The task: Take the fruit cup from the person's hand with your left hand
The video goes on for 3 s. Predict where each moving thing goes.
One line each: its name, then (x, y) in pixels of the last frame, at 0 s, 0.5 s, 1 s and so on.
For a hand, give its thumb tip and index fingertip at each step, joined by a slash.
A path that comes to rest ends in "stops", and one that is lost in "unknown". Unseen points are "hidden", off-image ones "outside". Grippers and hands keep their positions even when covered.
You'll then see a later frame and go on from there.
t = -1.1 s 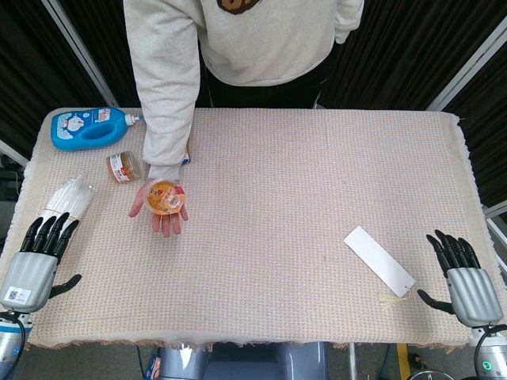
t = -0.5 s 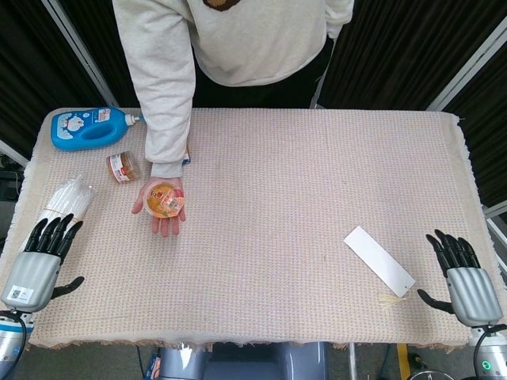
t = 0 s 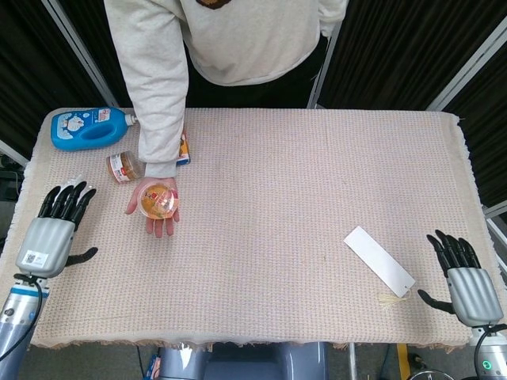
orange fruit cup: (158, 201) (156, 203) (159, 203) (162, 205) (170, 202) (139, 241) (139, 264)
left robot hand: (97, 249)/(95, 189) (123, 225)/(130, 167) (152, 222)/(160, 171) (154, 224)/(160, 181) (162, 221)/(170, 177) (132, 260)/(144, 216) (129, 280)/(144, 241)
human hand: (127, 213)/(149, 234) (125, 215)/(149, 236) (130, 218)/(157, 239) (134, 220)/(159, 241) (144, 222)/(169, 241) (144, 213)/(176, 234) (139, 206)/(172, 227)

